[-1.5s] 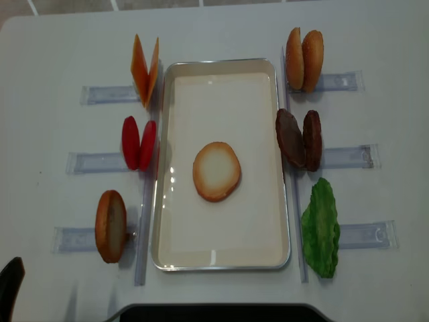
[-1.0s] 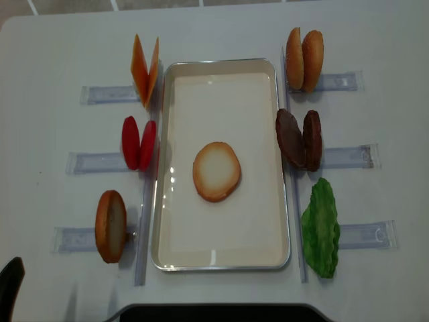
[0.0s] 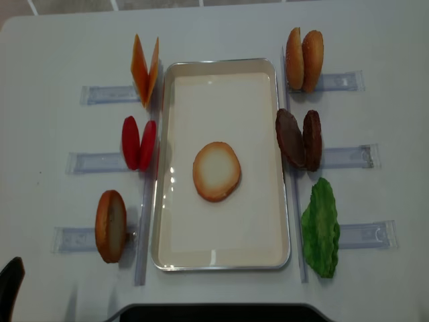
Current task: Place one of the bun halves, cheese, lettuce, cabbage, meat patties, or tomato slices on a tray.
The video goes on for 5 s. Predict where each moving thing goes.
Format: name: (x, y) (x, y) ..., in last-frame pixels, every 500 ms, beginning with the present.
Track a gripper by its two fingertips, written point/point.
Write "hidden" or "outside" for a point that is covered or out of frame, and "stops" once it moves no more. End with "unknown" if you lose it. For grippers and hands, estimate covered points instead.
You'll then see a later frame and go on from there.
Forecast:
green lettuce leaf: (323, 227) (323, 227) (323, 227) (323, 227) (323, 227) (323, 227) (305, 198) (284, 165) (263, 132) (228, 134) (204, 153)
right gripper: outside outside outside (377, 177)/(409, 188) (346, 188)/(369, 200) (316, 199)/(329, 212) (298, 169)/(309, 183) (281, 134)/(292, 149) (264, 98)/(276, 114) (225, 104)/(236, 118) (201, 125)/(209, 137)

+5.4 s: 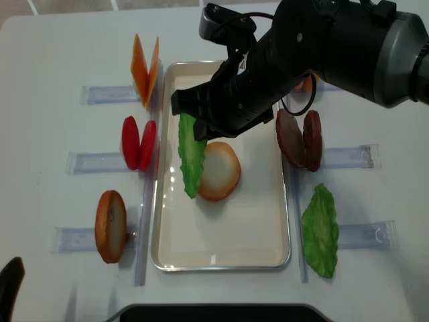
green lettuce leaf: (192, 154) (193, 160) (199, 164) (206, 166) (212, 167) (218, 168) (224, 168) stops
right gripper: (189, 127)/(198, 139) (190, 134)/(198, 145) (193, 137)/(203, 148) (198, 138)/(209, 149) (202, 127)/(215, 140) (206, 114)/(221, 129) (210, 101)/(228, 117) (286, 41)/(303, 64) outside outside outside

